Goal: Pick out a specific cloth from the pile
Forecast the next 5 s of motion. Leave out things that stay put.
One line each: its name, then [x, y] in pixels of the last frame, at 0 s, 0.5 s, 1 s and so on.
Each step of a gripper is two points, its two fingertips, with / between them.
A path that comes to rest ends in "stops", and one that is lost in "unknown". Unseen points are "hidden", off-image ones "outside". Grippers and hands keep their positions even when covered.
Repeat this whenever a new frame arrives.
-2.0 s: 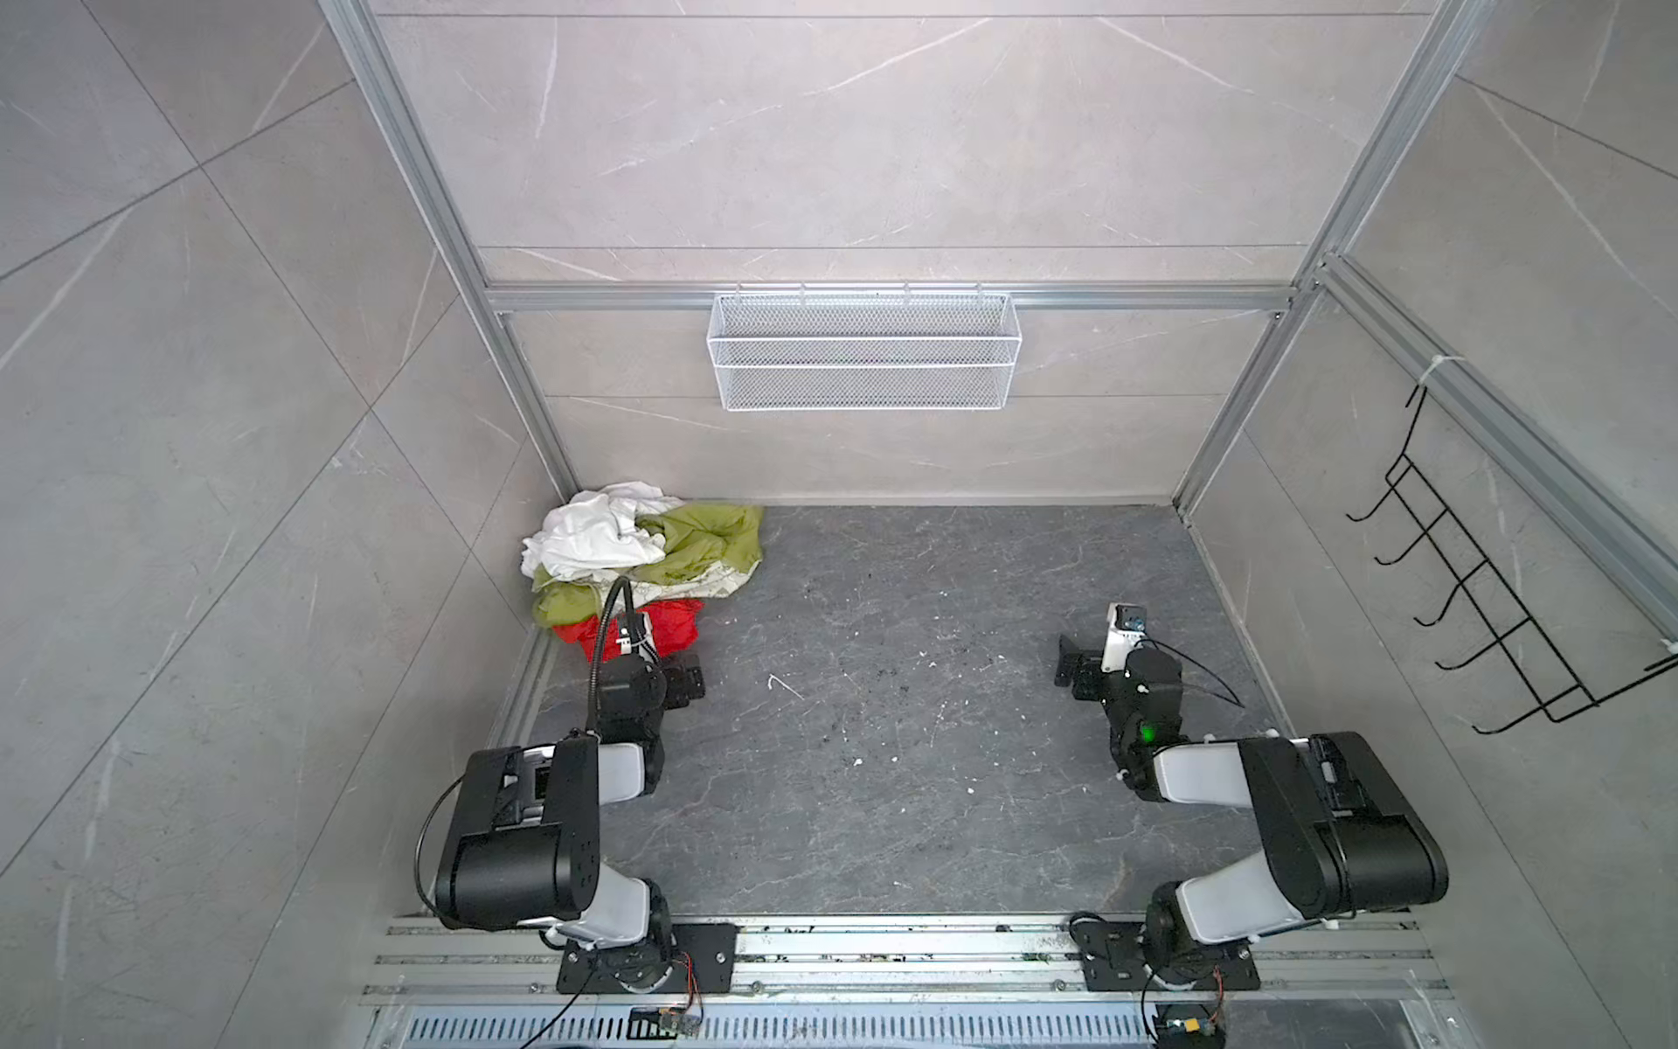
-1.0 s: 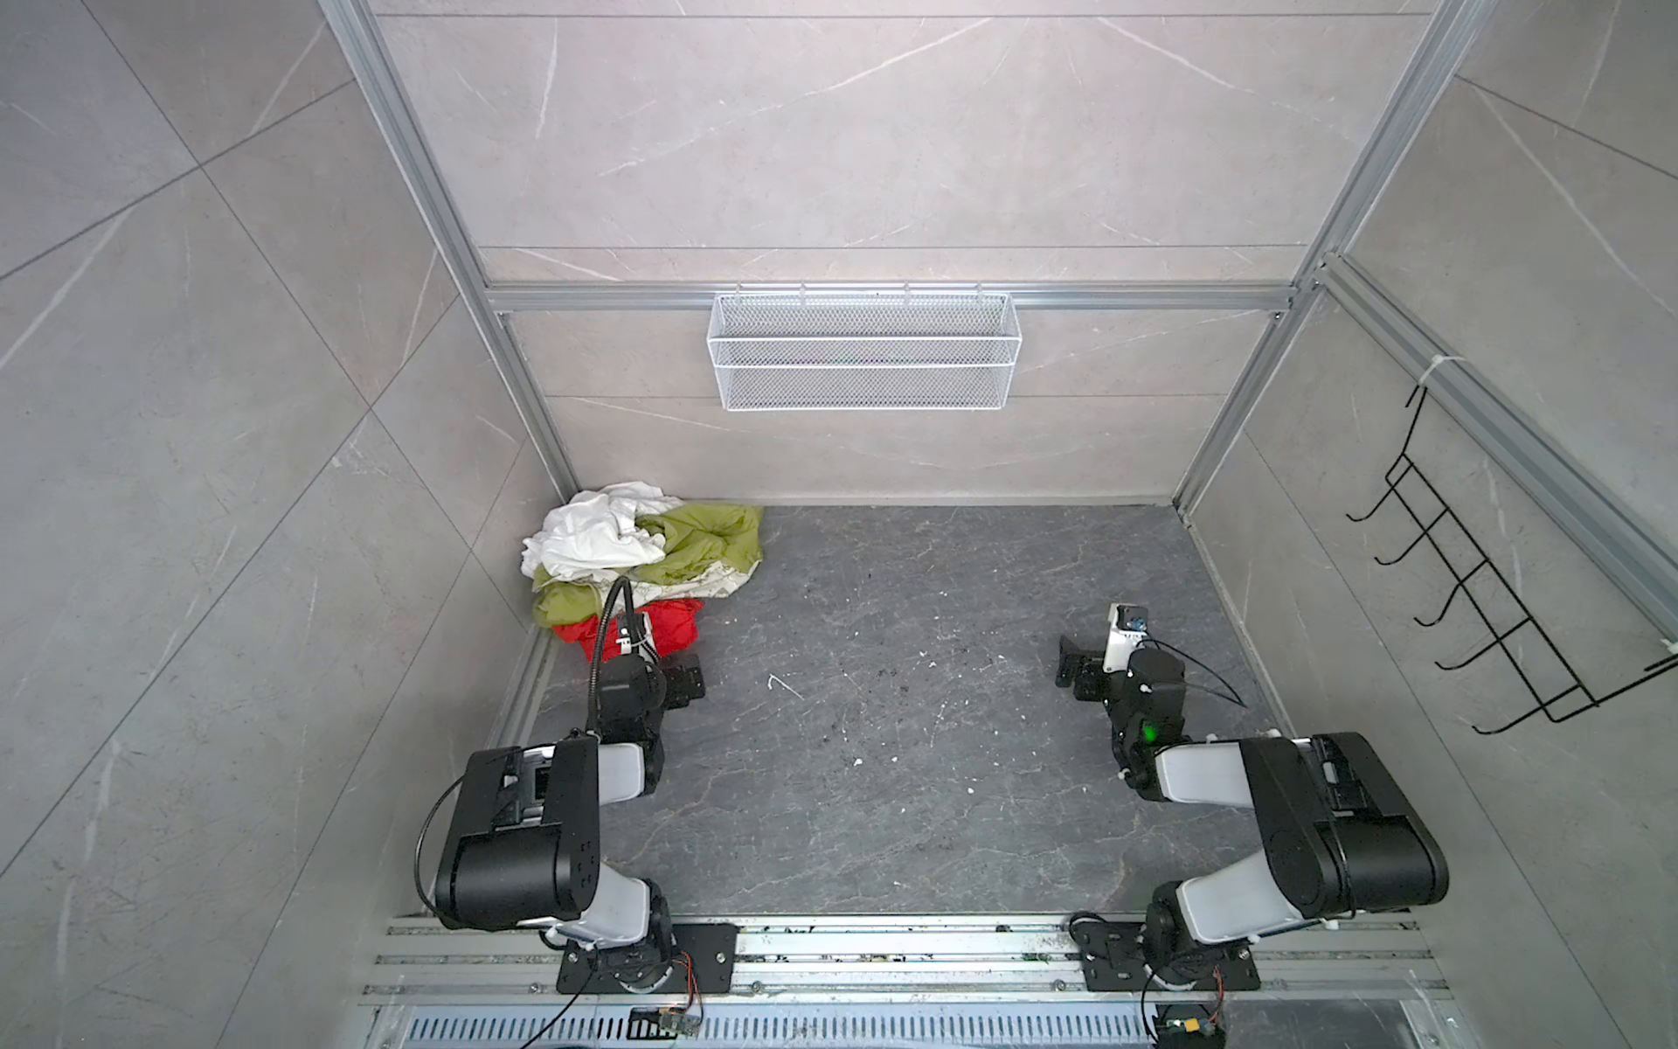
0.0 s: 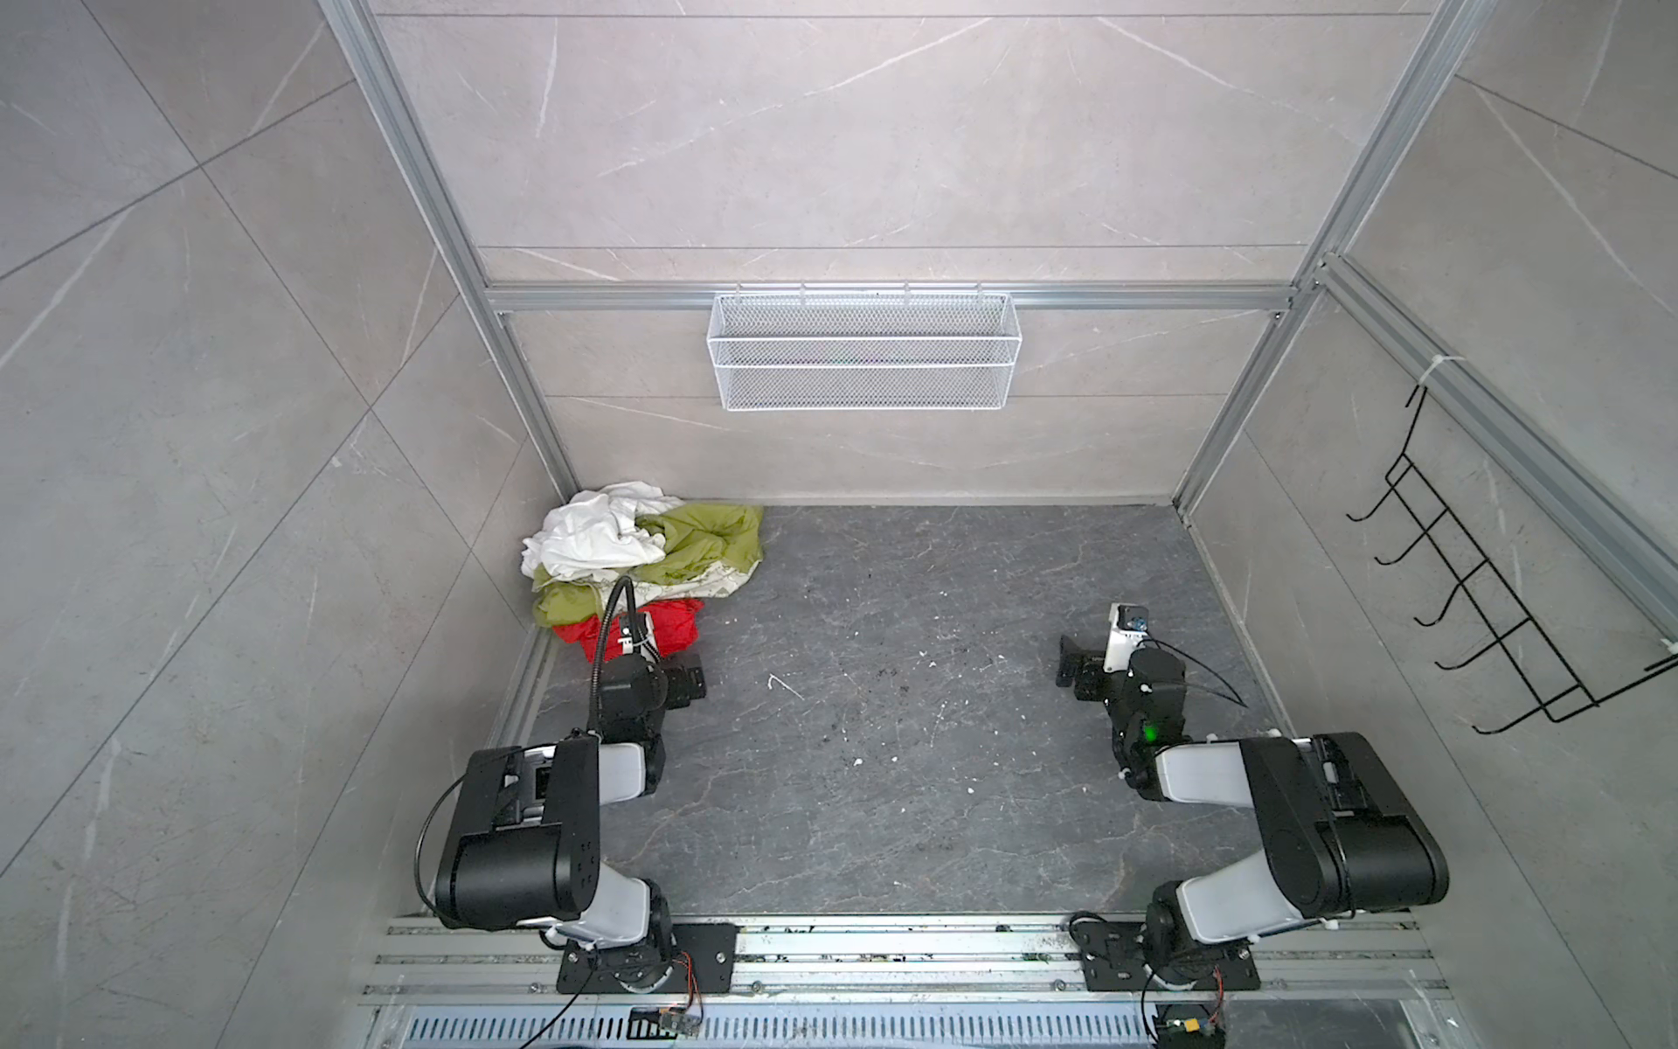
robot's left gripper: [629, 661]/[691, 651] [631, 660]/[693, 651] [622, 658]/[685, 648] [601, 655]/[667, 637] [613, 630]/[679, 612] [622, 633]/[687, 614] [636, 636]/[691, 619] [638, 631]/[688, 616] [640, 624]/[675, 614] [653, 621]/[661, 619] [653, 615]/[655, 614]
robot's right gripper: [1063, 640]/[1126, 643] [1063, 640]/[1126, 643] [1061, 638]/[1124, 641] [1026, 623]/[1092, 619] [956, 627]/[1017, 621] [877, 653]/[933, 626] [832, 678]/[879, 635] [823, 676]/[870, 633] stops

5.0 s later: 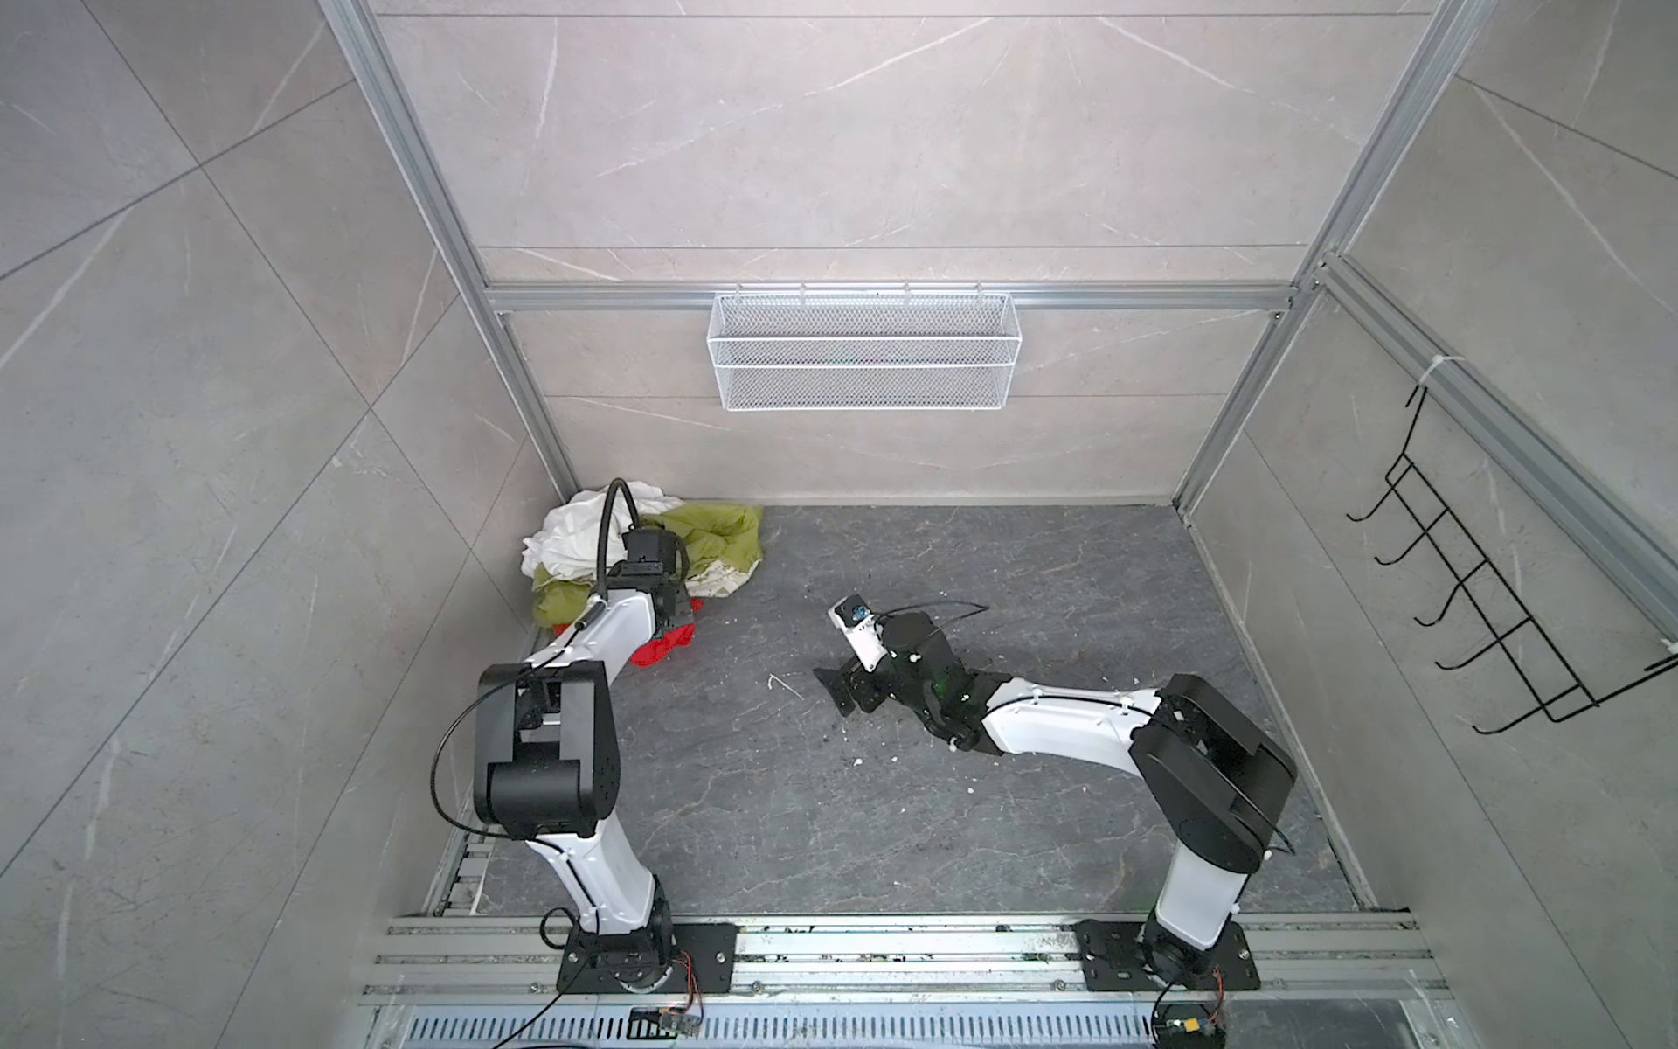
robot's left gripper: [653, 615]/[655, 614] [649, 613]/[651, 612] [646, 622]/[648, 622] [637, 613]/[640, 612] [631, 610]/[633, 610] [622, 599]/[624, 598] [611, 588]/[613, 587] [608, 593]/[610, 593] [597, 586]/[600, 586] [599, 580]/[602, 580] [601, 563]/[603, 563]
robot's right gripper: [816, 672]/[863, 630] [816, 672]/[863, 630] [816, 676]/[862, 634] [815, 674]/[862, 632] [814, 674]/[861, 631] [814, 675]/[861, 632] [813, 678]/[861, 635] [805, 683]/[850, 636] [795, 688]/[838, 638] stops

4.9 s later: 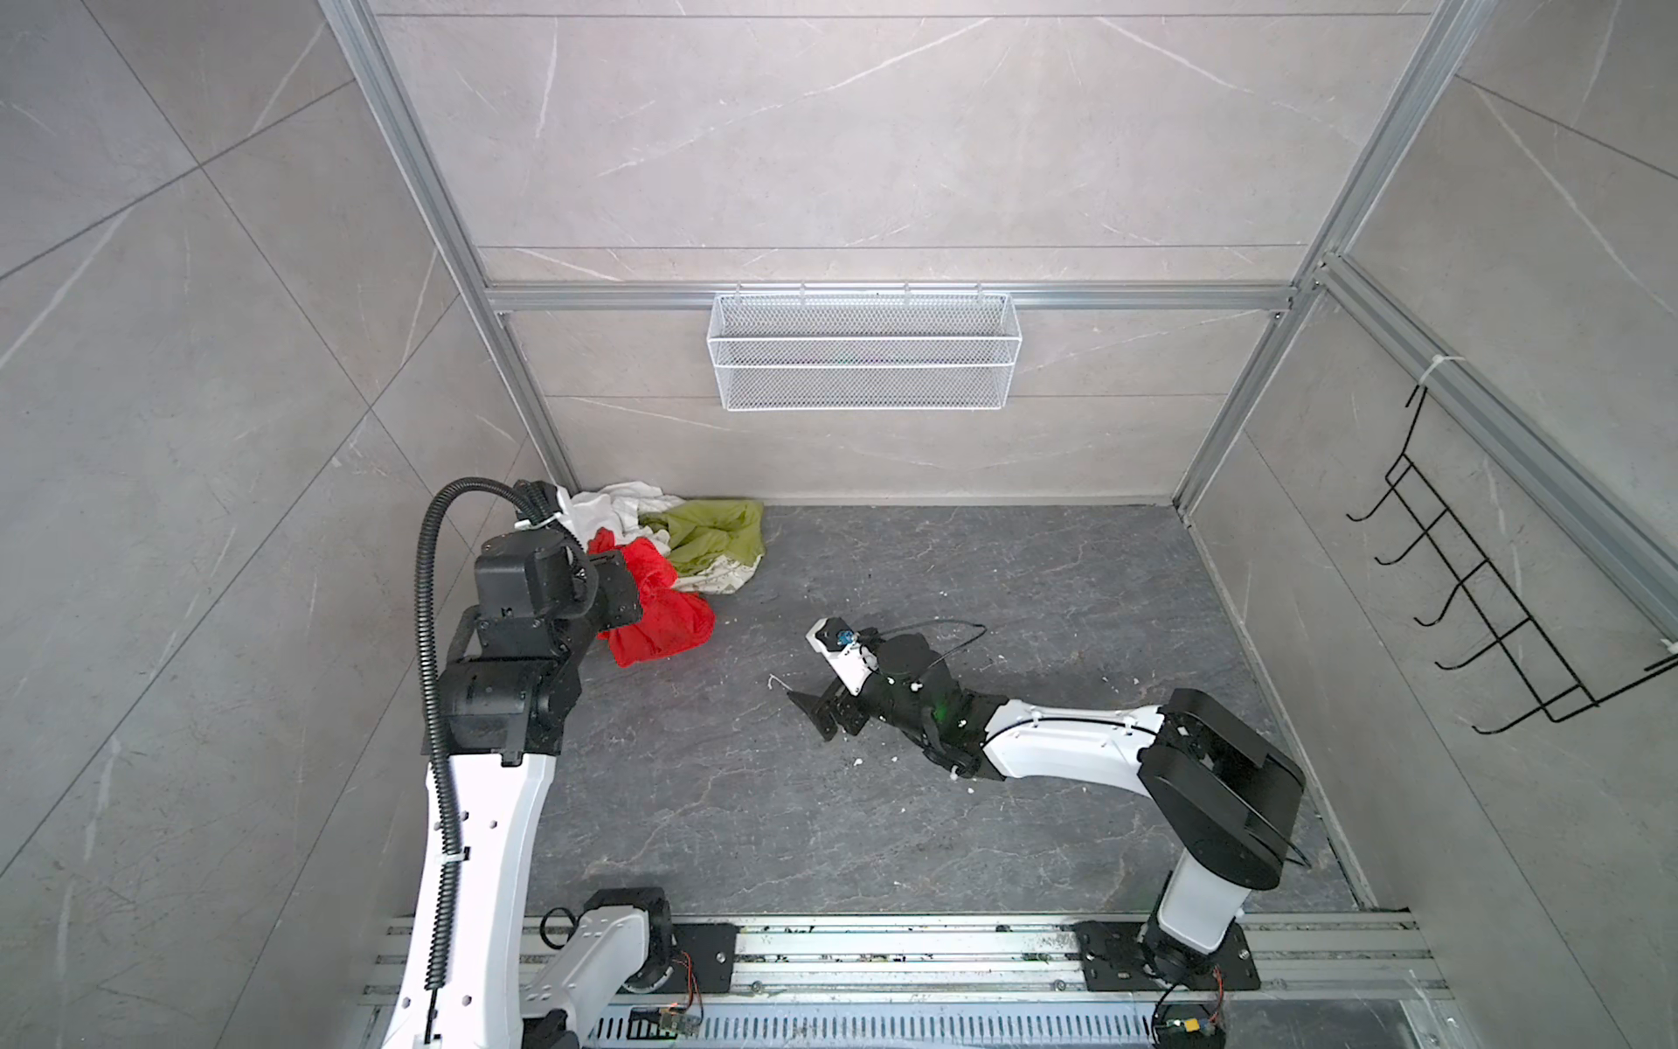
red cloth: [653, 603] [650, 598] [653, 588] [660, 578] [676, 570] [694, 565] [708, 538] [710, 529] [712, 537] stops
robot's left gripper: [602, 565]/[605, 564] [609, 555]/[611, 555] [614, 543]/[616, 543] [619, 508]/[621, 507] [630, 476]/[632, 475] [643, 451]/[645, 451] [670, 417]/[672, 416] [640, 346]/[642, 346] [659, 351]/[661, 350] [668, 361]/[670, 360] [675, 369]/[676, 368]
robot's right gripper: [790, 695]/[833, 643] [785, 693]/[828, 640] [781, 693]/[824, 640] [781, 691]/[824, 638] [781, 684]/[825, 630] [782, 673]/[828, 619] [789, 679]/[835, 624] [791, 673]/[837, 617] [791, 670]/[836, 607] [751, 665]/[792, 597] [723, 631]/[769, 568]

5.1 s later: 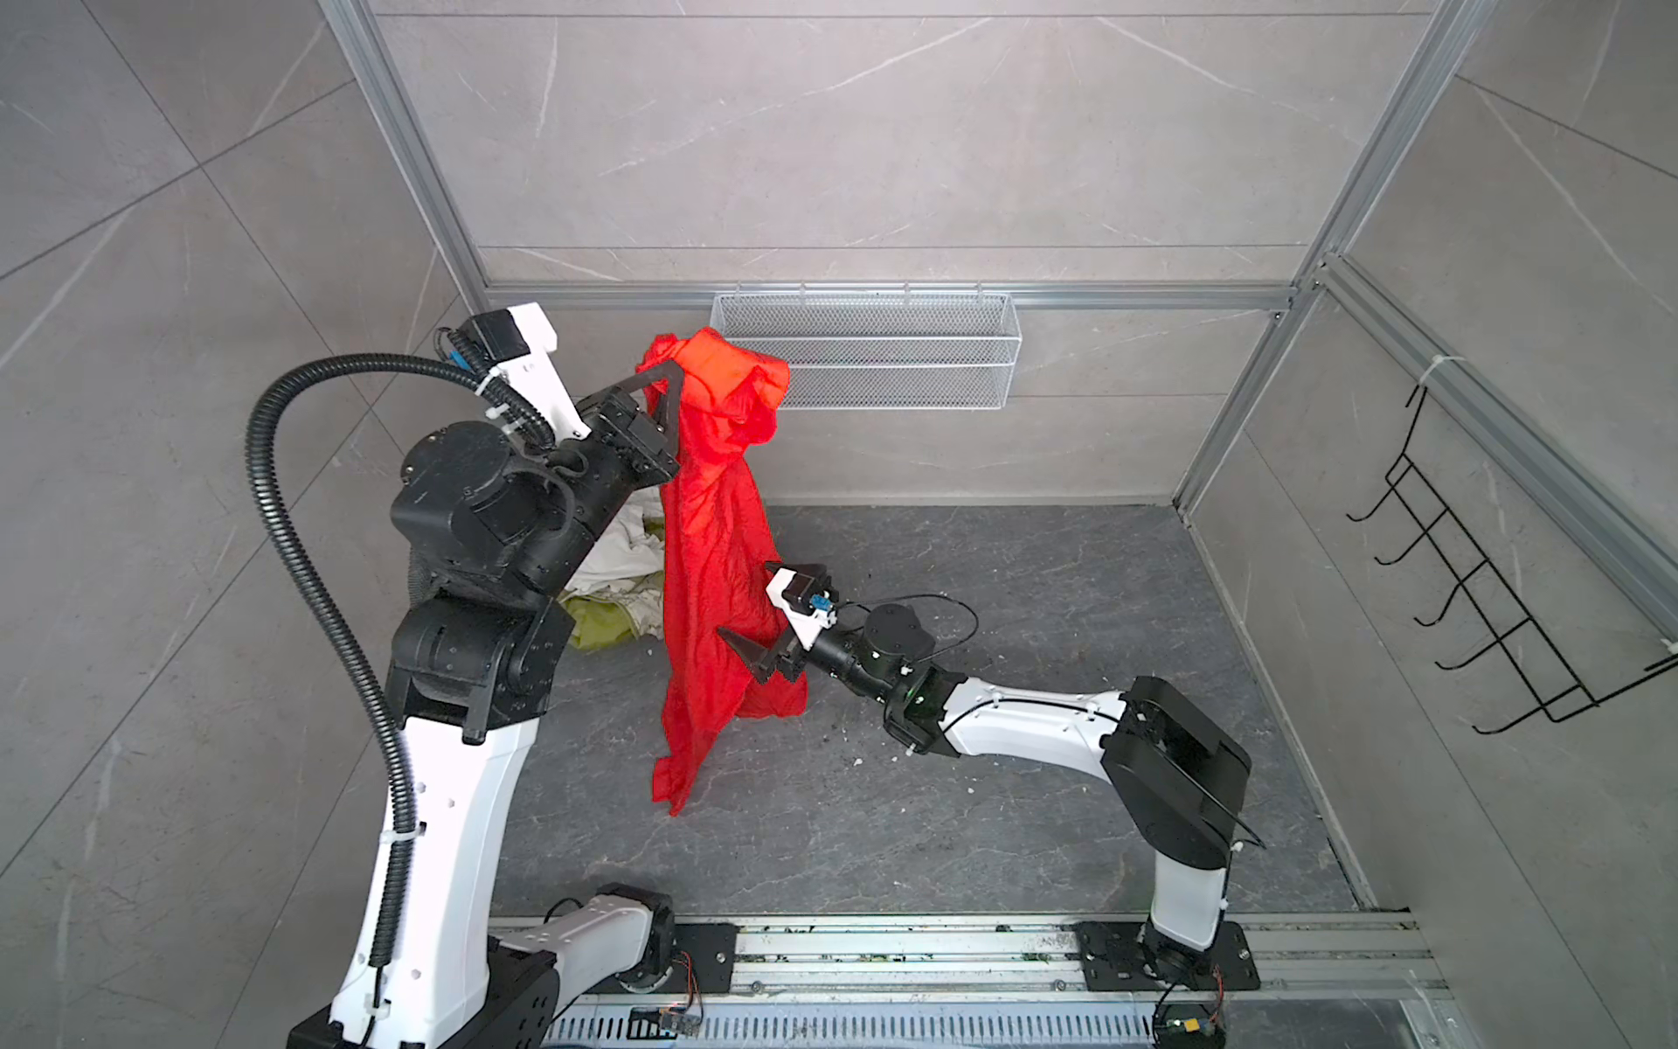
red cloth: [718, 553] [717, 551] [716, 549] [730, 554] [764, 569] [830, 572] [886, 607] [912, 632] [911, 657] [914, 685] [930, 711]
robot's left gripper: [676, 370]/[678, 369] [679, 370]/[680, 370] [674, 373]/[675, 372] [663, 388]/[665, 387] [676, 413]/[678, 412] [709, 444]/[711, 444] [759, 509]/[761, 509] [787, 567]/[789, 567] [778, 625]/[780, 625] [791, 675]/[793, 675] [839, 720]/[841, 720]
robot's right gripper: [718, 629]/[764, 566] [708, 634]/[737, 588] [713, 615]/[715, 612] [740, 595]/[742, 591] [780, 582]/[783, 578] [856, 538]/[859, 535] [905, 546]/[908, 542] [940, 568]/[942, 565] [944, 595]/[947, 591] [939, 618]/[942, 614] [932, 643]/[935, 640]

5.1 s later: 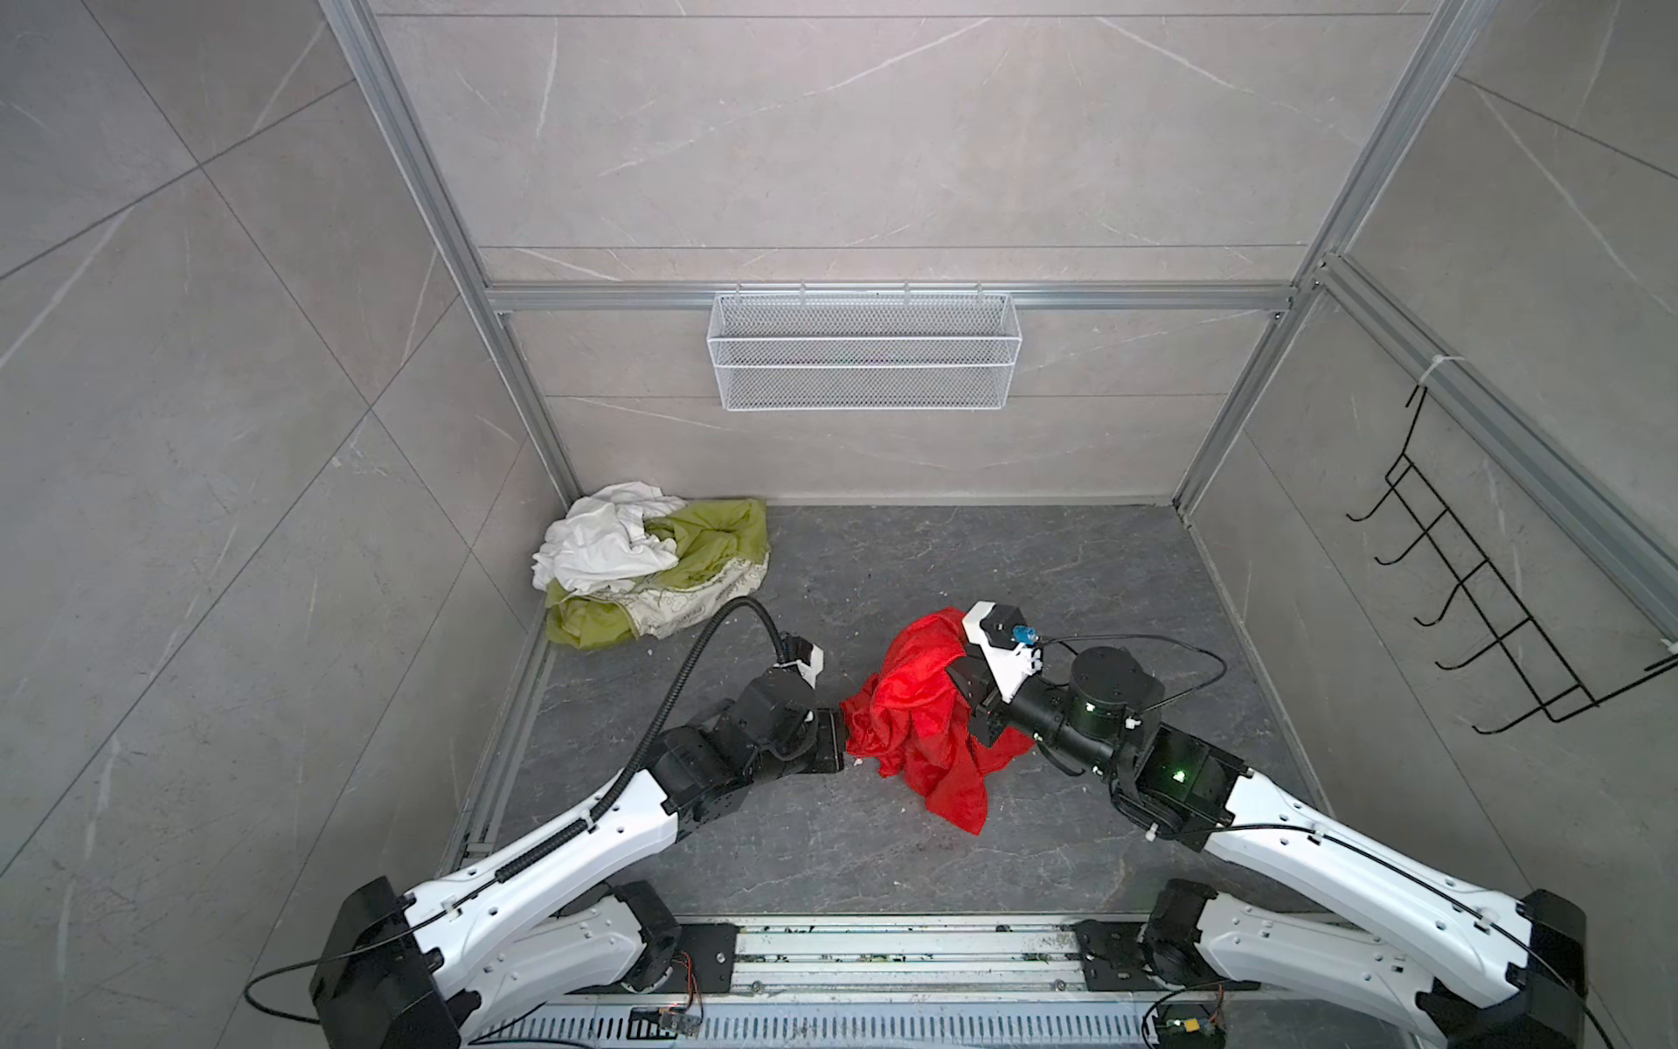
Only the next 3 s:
red cloth: [933, 716] [944, 745] [947, 753] [941, 745] stops
robot's left gripper: [845, 729]/[847, 729] [864, 749]/[866, 749] [856, 759]/[873, 760] [841, 734]/[863, 736] [759, 686]/[829, 700] [664, 679]/[723, 682] [642, 659]/[701, 656]
robot's right gripper: [932, 652]/[935, 649] [940, 686]/[943, 684] [941, 707]/[957, 694] [942, 703]/[980, 670] [1042, 658]/[1110, 638] [1088, 681]/[1154, 683] [1092, 631]/[1161, 638]

